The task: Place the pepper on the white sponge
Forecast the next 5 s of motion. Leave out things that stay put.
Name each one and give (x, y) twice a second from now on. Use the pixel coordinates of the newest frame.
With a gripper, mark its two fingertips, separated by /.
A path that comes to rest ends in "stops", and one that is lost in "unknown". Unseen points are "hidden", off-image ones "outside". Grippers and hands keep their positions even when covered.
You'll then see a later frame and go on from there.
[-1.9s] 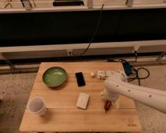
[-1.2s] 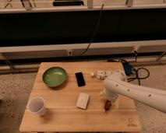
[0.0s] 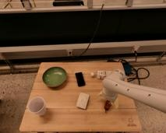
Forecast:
dark red pepper: (109, 103) (109, 103) (109, 103) (110, 104) (109, 104) (101, 101) (93, 98) (89, 97) (86, 98) (84, 98) (83, 99)
robot's right gripper: (115, 108)/(99, 97) (120, 110)/(104, 98) (119, 110)/(103, 99) (114, 109)/(105, 103) (108, 106)/(107, 105) (99, 103)/(98, 103) (92, 100)/(91, 100) (89, 99)/(88, 99) (86, 100)/(85, 100) (84, 101)/(83, 100) (87, 102)/(79, 100)

